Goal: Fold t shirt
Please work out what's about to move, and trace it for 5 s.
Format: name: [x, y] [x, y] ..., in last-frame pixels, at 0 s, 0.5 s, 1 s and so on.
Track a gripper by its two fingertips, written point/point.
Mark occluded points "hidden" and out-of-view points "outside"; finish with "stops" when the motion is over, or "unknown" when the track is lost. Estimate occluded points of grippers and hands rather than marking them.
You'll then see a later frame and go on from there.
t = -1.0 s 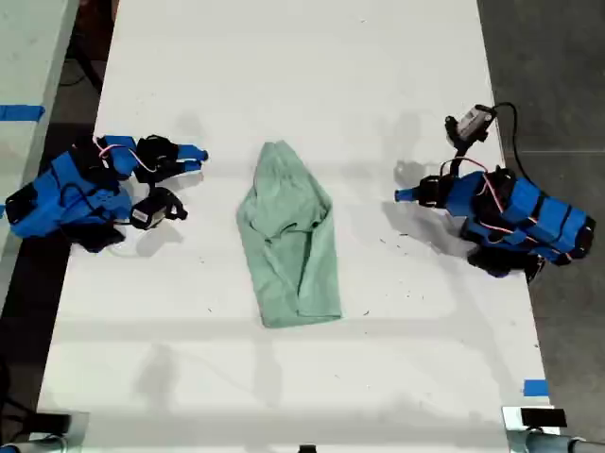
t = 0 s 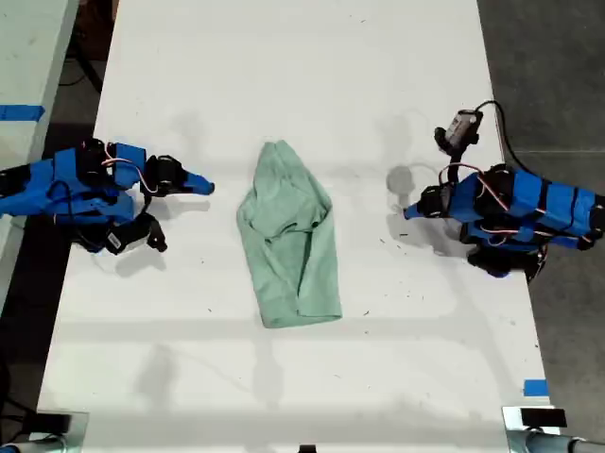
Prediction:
green t-shirt: [290, 239] [290, 239] [290, 239] [288, 248] [284, 244] [287, 216] stops
robot's left gripper: [213, 187]/[213, 186] [258, 271]/[261, 272] [264, 302]/[283, 306] [269, 319]/[269, 319] [262, 289]/[262, 289] [235, 164]/[247, 162] [221, 135]/[228, 131] [232, 191]/[232, 191] [211, 184]/[213, 182] [211, 185]/[214, 184] [212, 198]/[215, 198]
robot's right gripper: [410, 214]/[409, 214] [376, 243]/[375, 244] [354, 274]/[325, 287] [336, 293]/[334, 294] [313, 270]/[312, 271] [313, 186]/[298, 191] [386, 151]/[367, 151] [405, 227]/[404, 227] stops

